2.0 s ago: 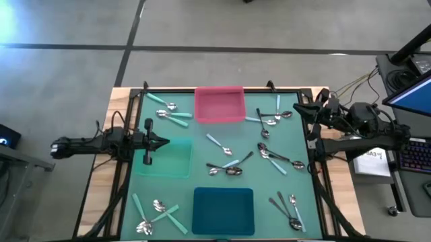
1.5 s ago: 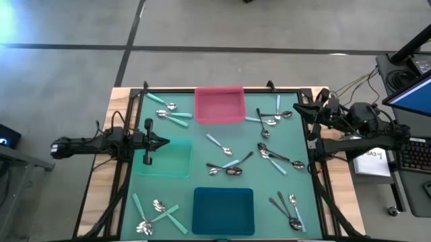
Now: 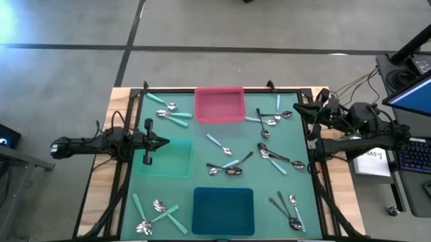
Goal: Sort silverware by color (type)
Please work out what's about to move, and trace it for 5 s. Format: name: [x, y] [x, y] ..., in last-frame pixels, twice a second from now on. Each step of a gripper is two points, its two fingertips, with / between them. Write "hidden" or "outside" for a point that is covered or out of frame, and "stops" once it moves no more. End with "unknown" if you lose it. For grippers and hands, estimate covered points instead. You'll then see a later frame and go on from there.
dark metal spoon: [263, 124] [263, 124] [263, 124] [263, 124] [263, 124] [263, 124] [263, 124] [263, 124] [263, 124] [263, 124] [251, 110]
robot's right gripper: [282, 109]/[282, 108] [282, 109]/[282, 108] [280, 109]/[281, 109] [276, 112]/[276, 111] [266, 117]/[267, 116] [273, 113]/[277, 111] [267, 119]/[272, 117] [263, 123]/[268, 121] [261, 126]/[265, 125] [262, 126]/[262, 126] [251, 113]/[252, 113]

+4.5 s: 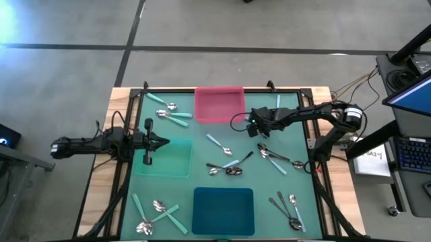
dark metal spoon: [263, 124] [251, 110] [227, 98] [219, 103] [220, 109] stops
blue-handled spoon: [273, 162] [273, 162] [273, 162] [273, 162] [273, 162] [273, 162] [273, 162] [273, 162] [273, 162] [272, 163] [261, 157]
robot's right gripper: [262, 126]/[262, 126] [251, 113]/[252, 113] [229, 98]/[229, 98] [222, 103]/[223, 102] [232, 108]/[233, 106] [255, 137]/[256, 135] [269, 162]/[271, 161] [271, 165]/[273, 163] [276, 167]/[280, 164] [275, 166]/[277, 165] [267, 162]/[268, 162]

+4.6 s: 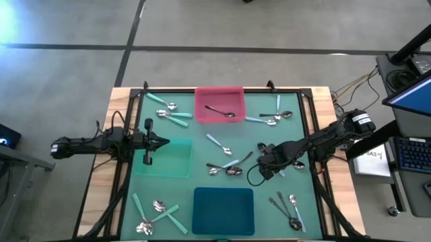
blue-handled spoon: [272, 163] [259, 155] [238, 174] [236, 200] [227, 215] [222, 224] stops
robot's right gripper: [275, 166]/[276, 166] [261, 160]/[262, 159] [237, 177]/[237, 176] [239, 202]/[238, 201] [236, 208]/[235, 203] [249, 158]/[250, 154] [253, 133]/[256, 129] [258, 124]/[259, 121] [238, 133]/[239, 131] [247, 152]/[248, 149] [244, 159]/[244, 155]

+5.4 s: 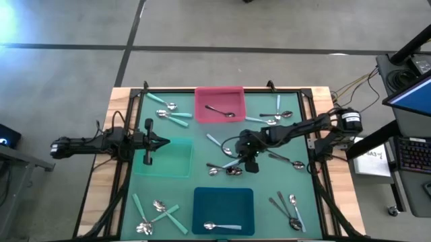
blue-handled spoon: [224, 167] [224, 167] [223, 162] [222, 156] [223, 149] [230, 139] [228, 150] [224, 190] [227, 211] [226, 209] [226, 206]
robot's right gripper: [238, 161]/[238, 158] [235, 164]/[234, 161] [233, 163]/[233, 161] [234, 160]/[234, 158] [236, 151]/[236, 150] [245, 141]/[245, 139] [242, 154]/[242, 152] [240, 194]/[239, 192] [241, 210]/[241, 208] [239, 206]/[237, 201] [237, 167]/[238, 162]

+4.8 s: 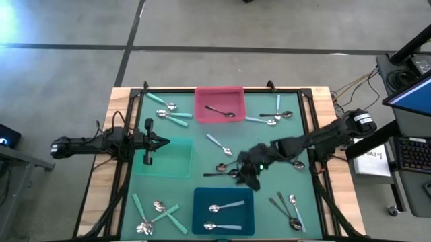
dark metal spoon: [231, 163] [230, 164] [228, 164] [226, 164] [226, 164] [226, 164] [226, 164] [226, 163] [221, 146] [222, 106] [220, 105]
robot's right gripper: [235, 182]/[235, 177] [232, 157]/[233, 153] [236, 166]/[236, 161] [231, 166]/[231, 162] [230, 165]/[229, 162] [230, 164]/[230, 161] [230, 165]/[230, 162] [229, 164]/[229, 163] [226, 145]/[226, 145] [227, 106]/[227, 106] [224, 98]/[224, 98]

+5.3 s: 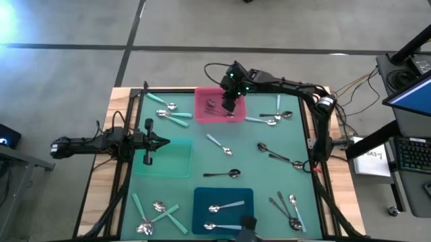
robot's right gripper: [223, 97]/[223, 95] [248, 111]/[249, 107] [251, 119]/[252, 116] [260, 125]/[261, 122] [256, 119]/[257, 116] [254, 118]/[255, 115] [254, 118]/[255, 113] [254, 114]/[255, 109] [255, 116]/[256, 112] [254, 117]/[254, 116] [250, 117]/[250, 116]

